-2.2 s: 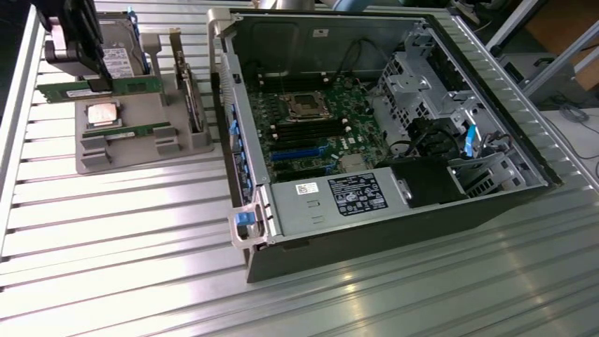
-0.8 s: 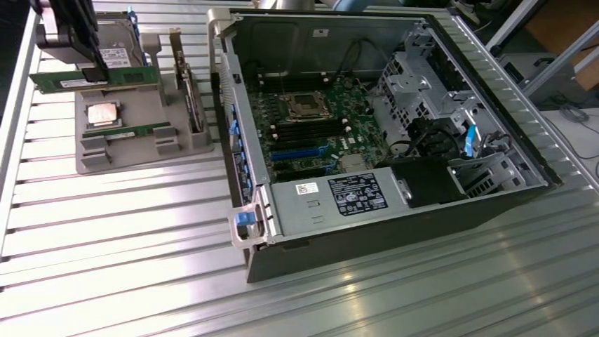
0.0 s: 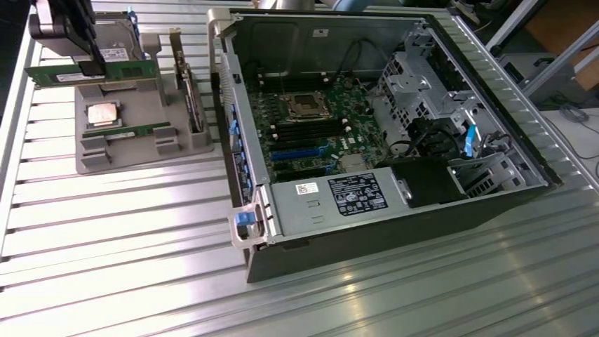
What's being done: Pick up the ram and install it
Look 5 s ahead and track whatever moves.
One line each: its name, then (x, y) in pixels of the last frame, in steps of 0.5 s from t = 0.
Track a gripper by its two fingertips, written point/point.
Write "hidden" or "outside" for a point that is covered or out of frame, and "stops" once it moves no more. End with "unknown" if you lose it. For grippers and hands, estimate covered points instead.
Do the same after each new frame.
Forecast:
green RAM stick: (91, 73) (89, 70) (87, 67) (86, 64) (85, 62) (87, 61) (93, 60) (99, 60) (106, 60) (112, 60) (118, 60)
robot gripper: (93, 75)/(93, 70) (91, 71)/(91, 67) (89, 68)/(89, 63) (88, 65)/(88, 60) (87, 63)/(87, 58) (89, 62)/(89, 57) (95, 62)/(95, 57) (101, 62)/(101, 57) (108, 61)/(108, 57) (114, 61)/(114, 56) (120, 61)/(120, 56)

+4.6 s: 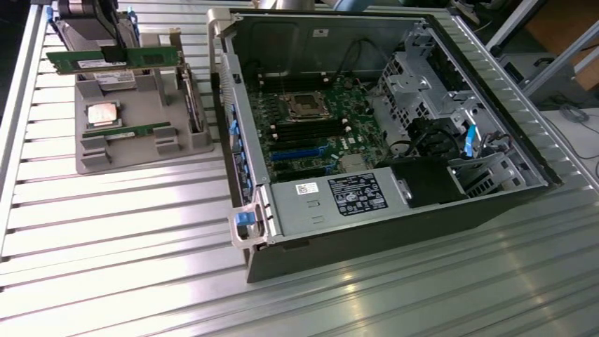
green RAM stick: (113, 60) (119, 60) (126, 60) (135, 59) (143, 59) (152, 59) (161, 58) (170, 58) (178, 58) (189, 58) (198, 58)
robot gripper: (115, 61)/(115, 56) (121, 61)/(121, 56) (128, 61)/(128, 56) (137, 61)/(137, 56) (145, 61)/(145, 56) (154, 60)/(154, 56) (163, 60)/(163, 56) (171, 60)/(171, 55) (181, 60)/(181, 55) (192, 59)/(192, 55) (201, 59)/(201, 54)

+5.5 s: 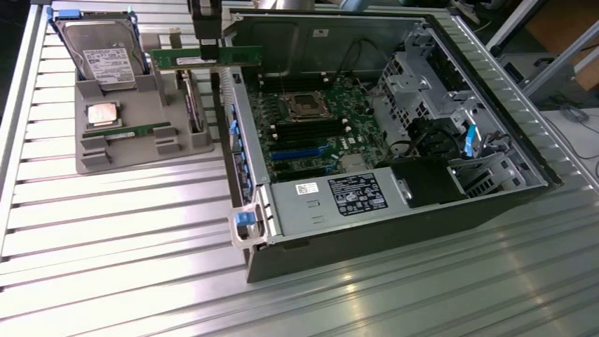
green RAM stick: (206, 58) (216, 58) (225, 57) (235, 57) (243, 57) (251, 57) (259, 57) (267, 56) (275, 56) (283, 56) (292, 56)
robot gripper: (210, 59)/(210, 54) (219, 59)/(219, 54) (229, 58)/(229, 54) (238, 58)/(238, 53) (246, 58)/(246, 53) (254, 58)/(254, 53) (262, 58)/(262, 53) (270, 57)/(270, 53) (278, 57)/(278, 52) (287, 57)/(287, 52) (295, 57)/(295, 52)

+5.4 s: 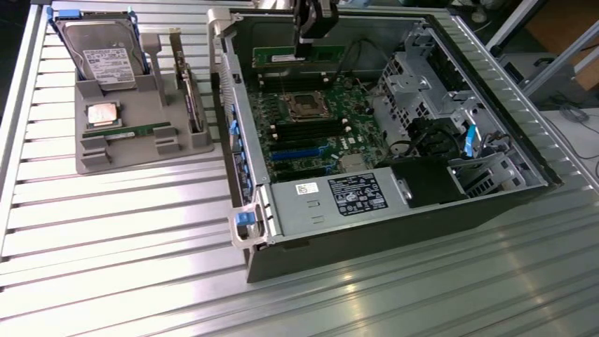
green RAM stick: (299, 56) (306, 56) (314, 56) (321, 55) (331, 55) (338, 55) (345, 55) (350, 55) stops
robot gripper: (302, 57)/(302, 52) (310, 57)/(310, 52) (318, 56)/(318, 52) (326, 56)/(326, 51) (335, 56)/(335, 51) (342, 56)/(342, 51) (349, 56)/(349, 51) (354, 56)/(354, 52) stops

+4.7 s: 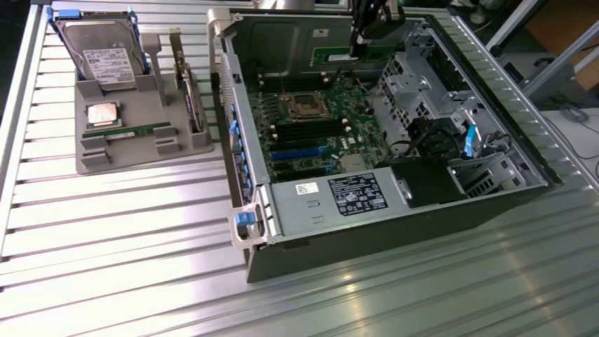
green RAM stick: (353, 56) (352, 58) (352, 59) (351, 61) (351, 63) (350, 64) (349, 66) (349, 68) (348, 70) stops
robot gripper: (357, 57)/(357, 52) (356, 59)/(356, 54) (356, 60)/(356, 56) (355, 62)/(355, 57) (355, 64)/(355, 59) (354, 65)/(354, 60) (353, 67)/(353, 62) (352, 69)/(352, 64) (352, 71)/(352, 66) stops

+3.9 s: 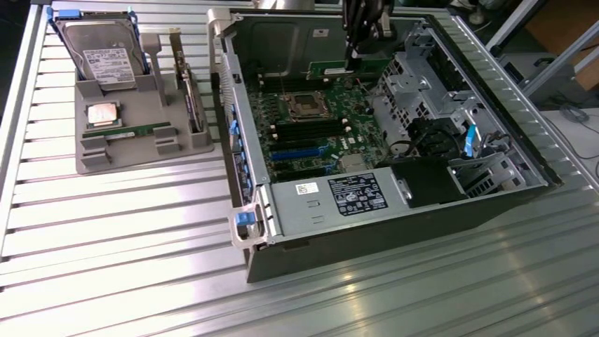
green RAM stick: (348, 69) (347, 71) (346, 73) (345, 75) (345, 77) (344, 79) (343, 81) (342, 84) (341, 87) (340, 90) (339, 93)
robot gripper: (352, 70)/(352, 66) (351, 72)/(351, 67) (351, 74)/(351, 69) (350, 76)/(350, 71) (349, 78)/(349, 73) (349, 80)/(349, 75) (347, 82)/(347, 78) (346, 85)/(346, 80) (345, 88)/(345, 83) (343, 91)/(343, 86) (343, 93)/(343, 89)

